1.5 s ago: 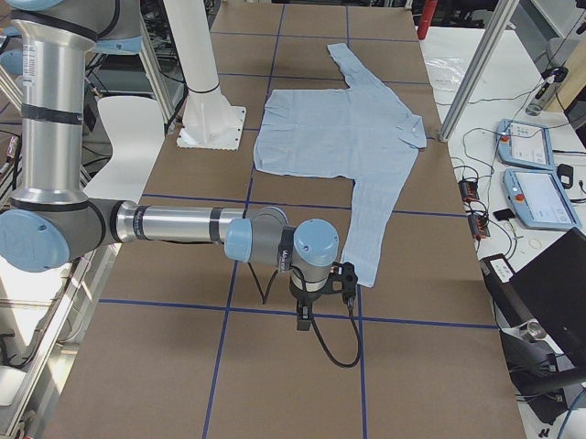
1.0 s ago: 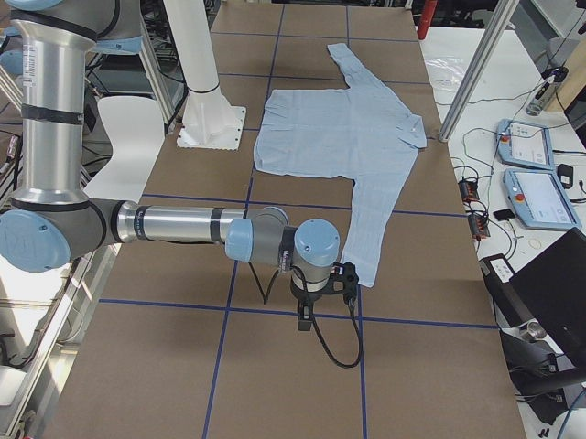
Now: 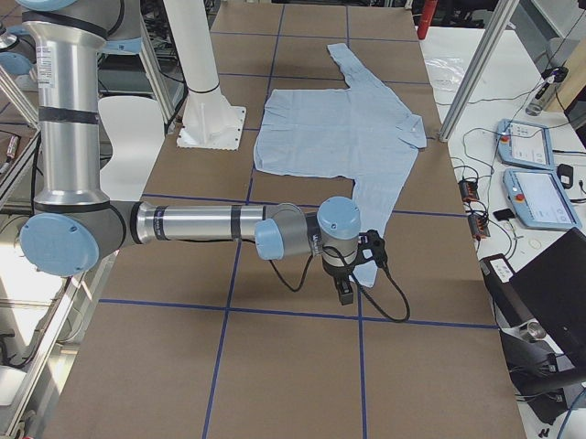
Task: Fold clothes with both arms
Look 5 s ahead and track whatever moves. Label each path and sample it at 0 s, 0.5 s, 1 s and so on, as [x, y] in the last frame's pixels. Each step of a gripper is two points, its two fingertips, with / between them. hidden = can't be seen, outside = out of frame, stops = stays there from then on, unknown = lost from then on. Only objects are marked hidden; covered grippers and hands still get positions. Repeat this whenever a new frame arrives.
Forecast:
robot's right gripper: [333, 269]/[342, 299] [351, 254]/[358, 281] [347, 261]/[353, 287] [345, 265]/[350, 288] [347, 268]/[350, 281] [348, 270]/[350, 278] [355, 252]/[355, 253] [373, 190]/[373, 190] [381, 115]/[381, 115] [375, 83]/[375, 83] [365, 88]/[365, 88]

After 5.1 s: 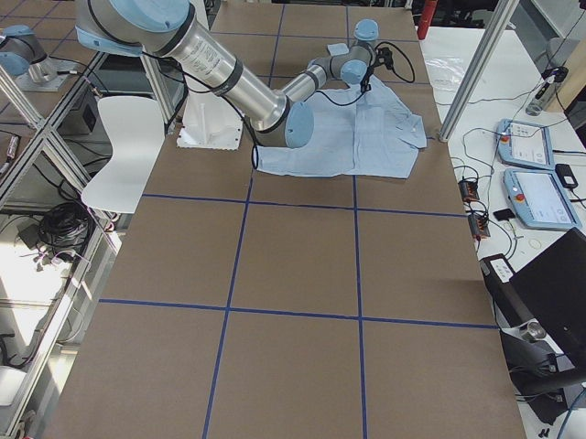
robot's left gripper: outside/[348, 4] outside/[351, 6] [356, 1]/[354, 9] [348, 18]/[349, 25] [338, 33]/[339, 40] [336, 39]/[337, 46] [337, 40]/[338, 46] [337, 41]/[338, 47] [337, 43]/[338, 48] [338, 46]/[338, 47] [342, 45]/[342, 46]
robot's right gripper: [362, 92]/[362, 92] [347, 87]/[351, 95] [344, 83]/[350, 97] [352, 93]/[357, 106] [359, 112]/[367, 127] [360, 120]/[367, 136] [359, 121]/[366, 138] [359, 123]/[366, 139] stops

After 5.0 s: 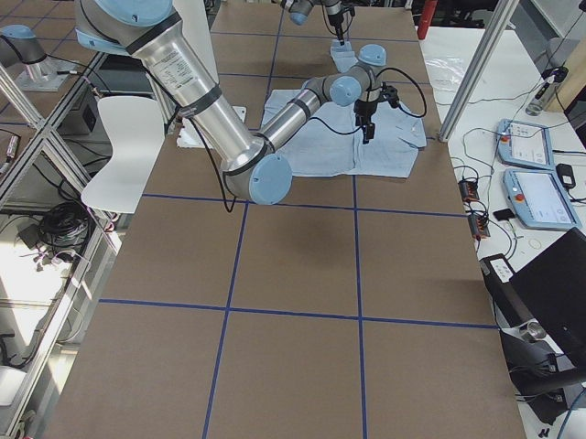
robot's left gripper: [342, 46]/[342, 46] [351, 39]/[351, 39] [360, 39]/[360, 39] [375, 52]/[375, 52] [381, 54]/[381, 54] [377, 71]/[377, 71] [371, 105]/[371, 105] [363, 127]/[363, 127] [358, 127]/[364, 133] [351, 115]/[357, 122] [334, 88]/[337, 96]
robot's right gripper: [358, 127]/[365, 143] [355, 137]/[362, 153] [358, 152]/[367, 169] [359, 167]/[369, 185] [358, 172]/[368, 190] [358, 173]/[368, 191] [357, 175]/[366, 193] [356, 181]/[365, 200] [357, 181]/[366, 200] [349, 177]/[355, 197] [319, 167]/[321, 186]

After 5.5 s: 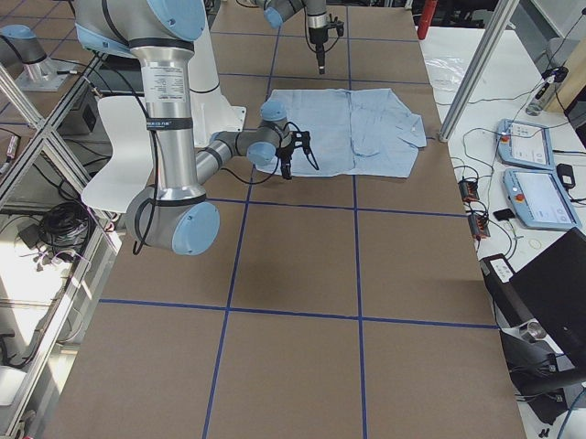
robot's left gripper: [320, 65]/[321, 73] [318, 62]/[318, 70] [318, 62]/[318, 69] [318, 61]/[318, 69] [318, 61]/[319, 69] [319, 62]/[319, 69] [319, 62]/[319, 70] [313, 63]/[315, 70] [291, 75]/[293, 82] [283, 85]/[285, 92] [282, 87]/[284, 93]
robot's right gripper: [285, 161]/[285, 179] [271, 164]/[270, 181] [264, 162]/[263, 178] [262, 164]/[261, 177] [260, 169]/[260, 177] [259, 170]/[259, 173] [261, 168]/[261, 168] [263, 160]/[263, 160] [266, 157]/[266, 157] stops

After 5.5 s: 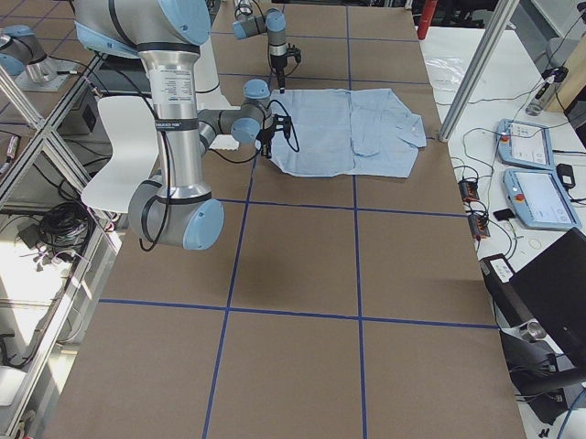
robot's left gripper: [280, 88]/[281, 94] [278, 89]/[279, 95] [277, 90]/[278, 96] [276, 92]/[276, 96] [276, 94]/[276, 94] [274, 87]/[274, 87] [276, 84]/[276, 84] [281, 82]/[281, 82] [285, 77]/[285, 77] [286, 75]/[286, 75] [289, 72]/[289, 72]
robot's right gripper: [269, 158]/[269, 158] [270, 157]/[270, 157] [271, 157]/[271, 157] [272, 157]/[272, 157] [273, 157]/[273, 157] [276, 156]/[276, 156] [278, 156]/[278, 156] [281, 154]/[281, 154] [286, 152]/[286, 152] [290, 153]/[290, 153] [293, 151]/[293, 152]

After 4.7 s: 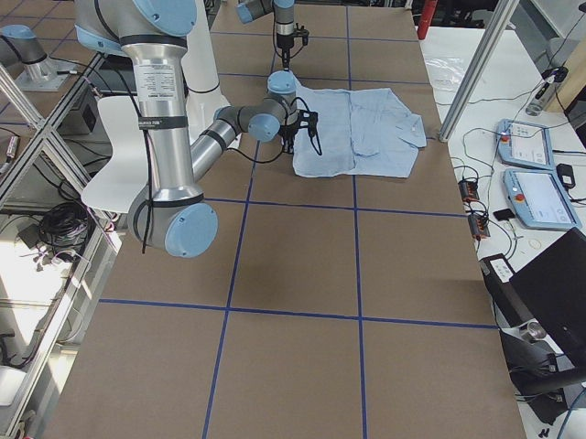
light blue shirt: [349, 130] [353, 129] [358, 129] [365, 128] [371, 129] [375, 130] stops
robot's left gripper: [287, 75]/[287, 75] [292, 70]/[292, 70] [308, 64]/[308, 64] [332, 60]/[332, 60] [357, 60]/[357, 61] [371, 69]/[371, 69] [376, 75]/[376, 75] [379, 77]/[379, 77] [378, 75]/[381, 78] [376, 67]/[382, 74] [375, 65]/[381, 71]
robot's right gripper: [291, 153]/[291, 153] [296, 151]/[296, 151] [310, 142]/[310, 142] [339, 136]/[339, 137] [366, 138]/[366, 138] [380, 142]/[380, 142] [389, 149]/[389, 149] [392, 149]/[392, 149] [391, 145]/[390, 155] [362, 152]/[361, 171] [342, 162]/[341, 180]

